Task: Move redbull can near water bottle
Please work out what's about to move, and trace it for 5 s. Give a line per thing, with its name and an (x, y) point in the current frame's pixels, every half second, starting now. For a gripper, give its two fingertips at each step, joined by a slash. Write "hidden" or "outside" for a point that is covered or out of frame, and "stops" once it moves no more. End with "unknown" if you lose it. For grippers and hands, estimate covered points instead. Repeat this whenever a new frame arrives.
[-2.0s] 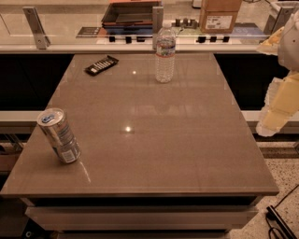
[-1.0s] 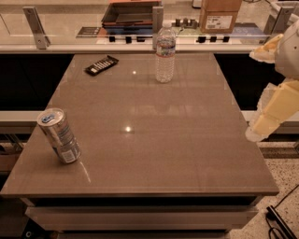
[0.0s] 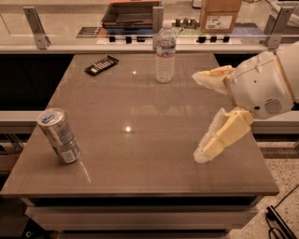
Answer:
robot gripper: (199, 158)/(194, 77) (177, 158)/(182, 80) (163, 154)/(177, 77) (159, 153)/(173, 77) (142, 157)/(158, 80) (118, 163)/(138, 87) (94, 170)/(121, 94) (76, 172)/(107, 99) (59, 171)/(95, 101) (48, 169)/(82, 99) (39, 169)/(72, 101)

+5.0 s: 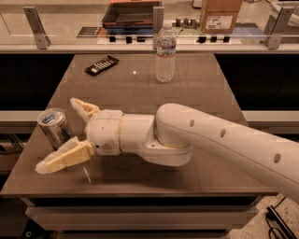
silver Red Bull can: (59, 136) (59, 136) (57, 138) (56, 138) (63, 133) (75, 124) (92, 113) (113, 108) (134, 102) (154, 94) (164, 88)
robot gripper: (39, 169)/(72, 101) (33, 156)/(57, 109) (34, 143)/(50, 119) (34, 141)/(50, 120) (41, 134)/(57, 115) (56, 124)/(71, 106) (74, 112)/(90, 97) (96, 105)/(112, 92) (118, 98)/(134, 86) (138, 89)/(154, 79) (148, 82)/(164, 72)

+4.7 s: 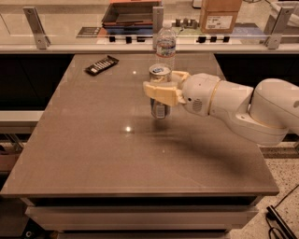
silver Red Bull can: (160, 91) (165, 86) (165, 85) (164, 84) (168, 78) (172, 75) (175, 75) (176, 76) (175, 75) stops
robot gripper: (145, 86)/(161, 76) (150, 80)/(166, 70) (150, 79)/(166, 69) (150, 78)/(165, 69) (154, 71)/(169, 63) (159, 68)/(174, 61) (163, 67)/(177, 62) (164, 68)/(178, 63) (164, 69)/(178, 63) (162, 70)/(178, 63) (160, 71)/(178, 63)

